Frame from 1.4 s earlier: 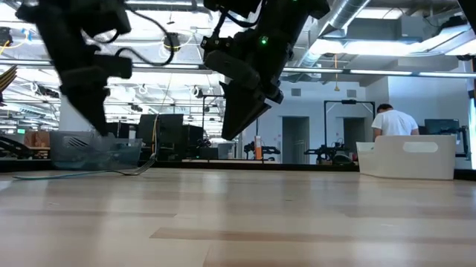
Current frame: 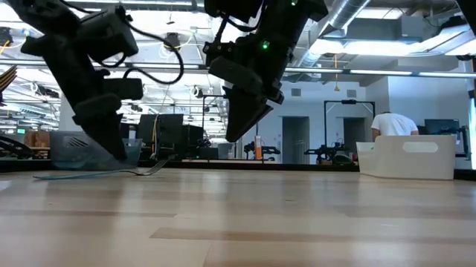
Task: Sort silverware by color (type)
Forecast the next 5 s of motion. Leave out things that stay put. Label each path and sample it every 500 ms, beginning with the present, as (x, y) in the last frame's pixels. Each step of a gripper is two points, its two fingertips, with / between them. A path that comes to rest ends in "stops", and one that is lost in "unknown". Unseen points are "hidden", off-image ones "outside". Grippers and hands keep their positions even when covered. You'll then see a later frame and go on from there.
fork with teal handle: (106, 171) (106, 171) (128, 147) (124, 101) (103, 154) stops
robot's left gripper: (125, 158)/(126, 159) (117, 173)/(118, 175) (123, 170)/(123, 170) (135, 85)/(136, 85) (118, 114)/(121, 115) (159, 59)/(162, 55) (138, 8)/outside (139, 24)/(135, 17) (138, 33)/(132, 26) (120, 28)/(114, 21) (121, 54)/(114, 47)
robot's right gripper: (229, 140)/(233, 140) (231, 141)/(234, 141) (232, 140)/(236, 140) (229, 138)/(233, 138) (239, 134)/(243, 132) (215, 96)/(218, 97) (275, 31)/(275, 31) (333, 26)/(332, 26) (365, 24)/(364, 25) (381, 38)/(381, 39) (386, 39)/(385, 40)

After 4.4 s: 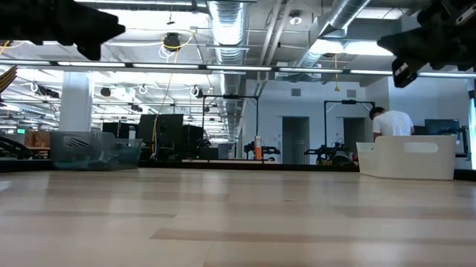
robot's left gripper: (127, 30)/(121, 23) (119, 43)/(112, 36) (121, 54)/(113, 47) (120, 61)/(112, 53) stops
robot's right gripper: (379, 43)/(378, 44) (386, 38)/(385, 39) (383, 49)/(383, 49) (378, 73)/(376, 75) (379, 80)/(376, 83) stops

